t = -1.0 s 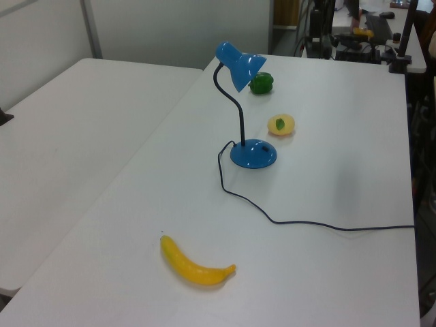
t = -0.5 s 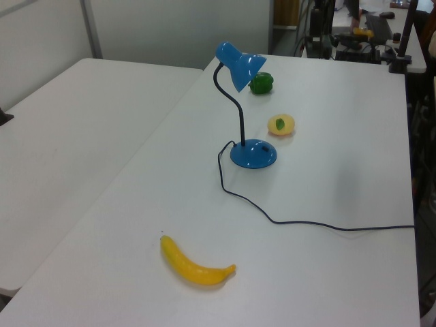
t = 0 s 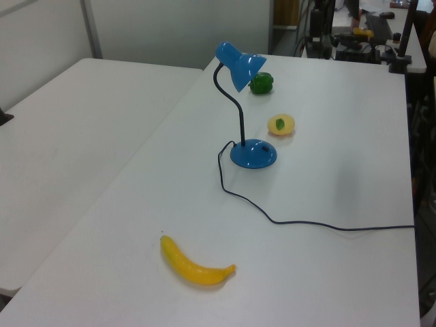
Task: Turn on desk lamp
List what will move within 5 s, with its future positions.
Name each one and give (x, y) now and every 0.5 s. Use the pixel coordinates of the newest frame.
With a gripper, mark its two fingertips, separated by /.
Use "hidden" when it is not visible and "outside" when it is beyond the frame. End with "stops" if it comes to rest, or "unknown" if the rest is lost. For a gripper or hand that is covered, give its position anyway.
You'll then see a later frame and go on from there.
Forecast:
robot gripper: (315, 43)/(315, 40) (318, 47)/(318, 44) (320, 53)/(320, 50) (318, 77)/(318, 74) (313, 113)/(314, 110) (297, 136)/(299, 133) (279, 144)/(280, 141) (267, 139)/(269, 136) (265, 143)/(266, 140) (261, 145)/(263, 142) (260, 146)/(262, 143)

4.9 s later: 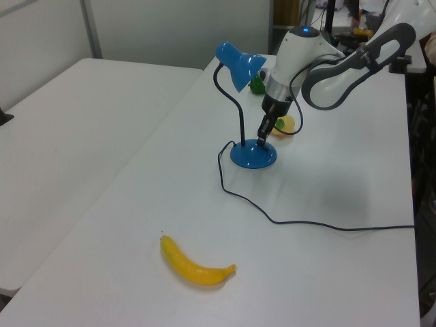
robot gripper: (260, 146)/(262, 143) (261, 148)/(262, 145) (261, 148)/(262, 145) (261, 148)/(262, 145) (260, 148)/(262, 146) (260, 148)/(262, 145) (279, 139)/(279, 135) (303, 115)/(302, 108) (315, 78)/(319, 75) (318, 52)/(326, 50) (316, 44)/(325, 42)

